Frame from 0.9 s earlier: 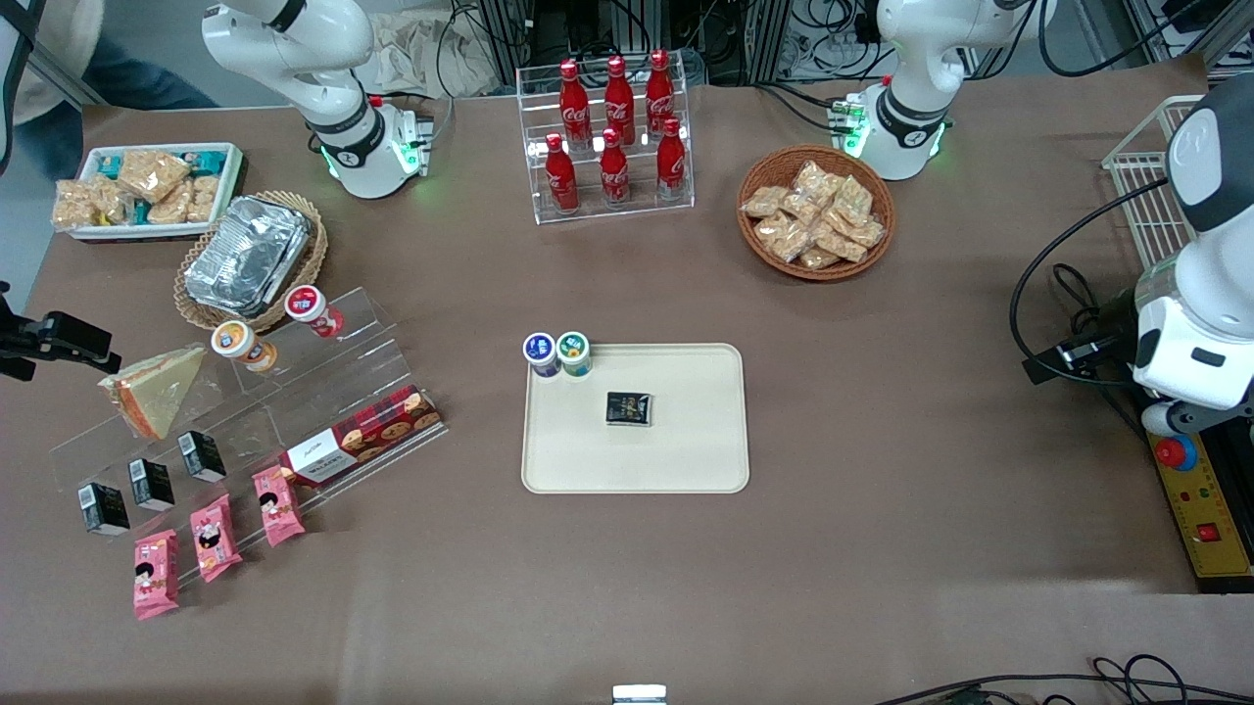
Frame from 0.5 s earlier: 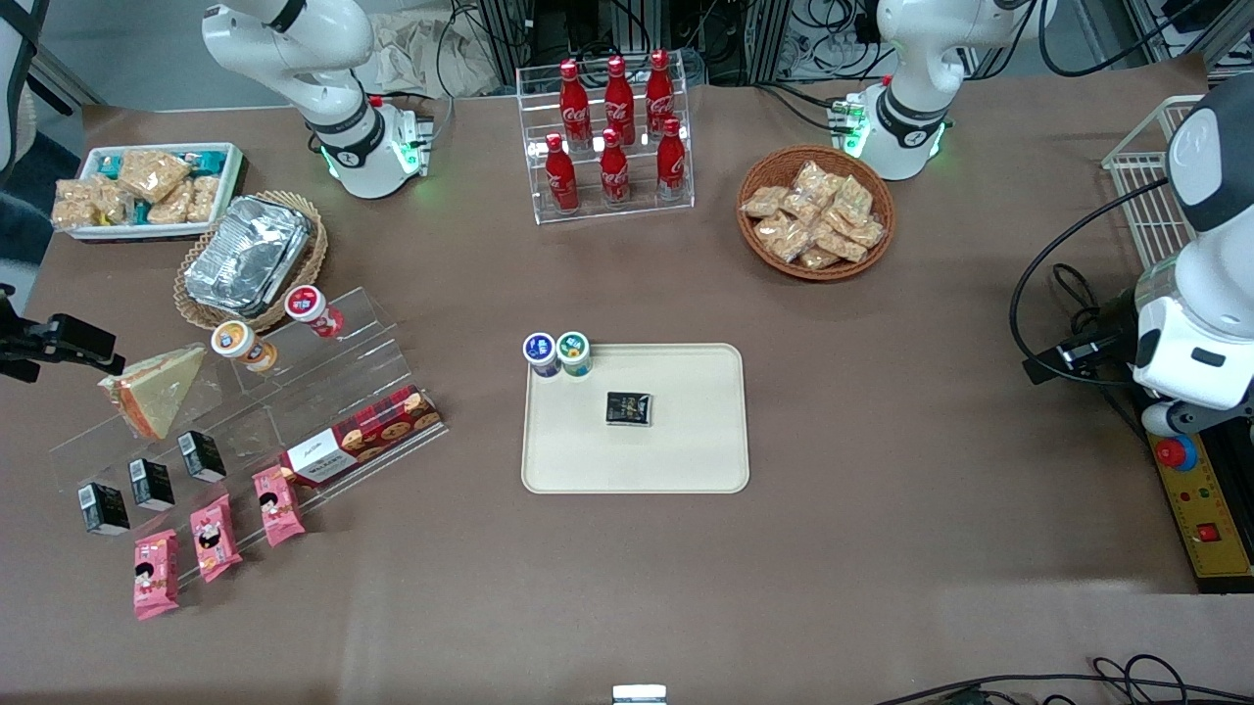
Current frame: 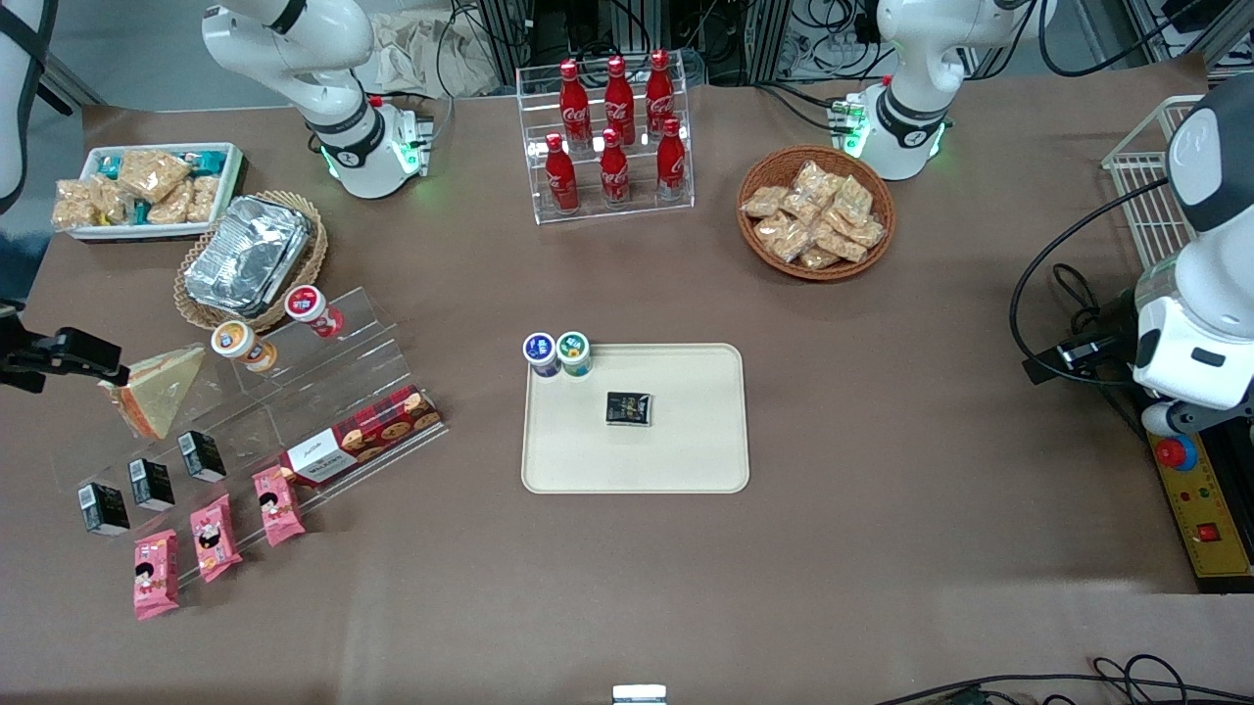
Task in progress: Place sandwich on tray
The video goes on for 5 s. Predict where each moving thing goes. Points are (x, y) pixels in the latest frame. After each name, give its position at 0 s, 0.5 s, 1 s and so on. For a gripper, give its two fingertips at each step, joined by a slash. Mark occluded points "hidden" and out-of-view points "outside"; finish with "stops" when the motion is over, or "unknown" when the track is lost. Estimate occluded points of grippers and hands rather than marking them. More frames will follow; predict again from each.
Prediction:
wrapped triangular sandwich: (155, 388) (155, 388) (155, 388) (155, 388) (155, 388) (158, 389) (145, 387) (135, 401) (206, 435) (443, 435) (595, 435)
gripper: (48, 385)/(126, 379) outside/(53, 365) (46, 354)/(104, 370) (81, 362)/(130, 385) (111, 365)/(159, 385) (123, 375)/(167, 392) (138, 385)/(160, 392) (95, 400)/(109, 403) (193, 425)/(207, 421) (420, 423)/(431, 413) (582, 430)/(588, 419)

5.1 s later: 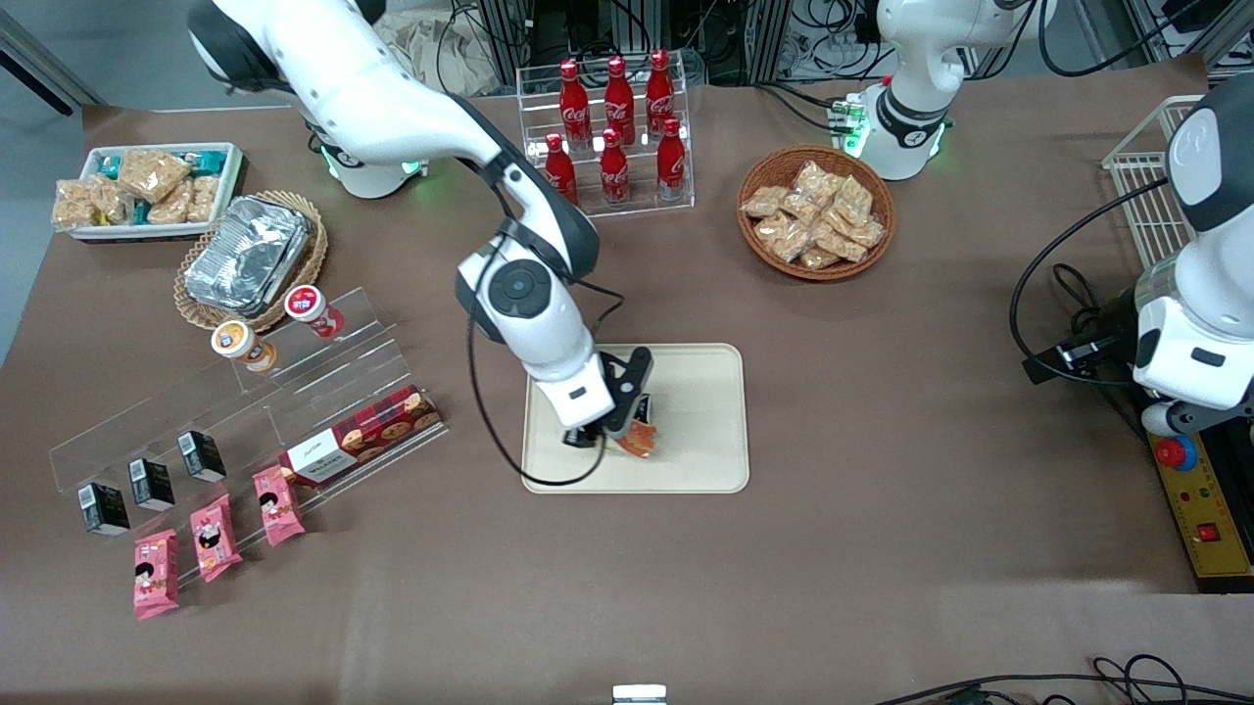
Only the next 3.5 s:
wrapped triangular sandwich: (625, 435) (644, 444) (640, 453) (634, 457) (627, 462) stops
gripper: (601, 435)/(605, 425) (642, 447)/(644, 437) (639, 456)/(640, 446) (623, 481)/(626, 454) (596, 479)/(611, 423) (426, 457)/(467, 400) (255, 391)/(325, 357) (161, 349)/(238, 326)

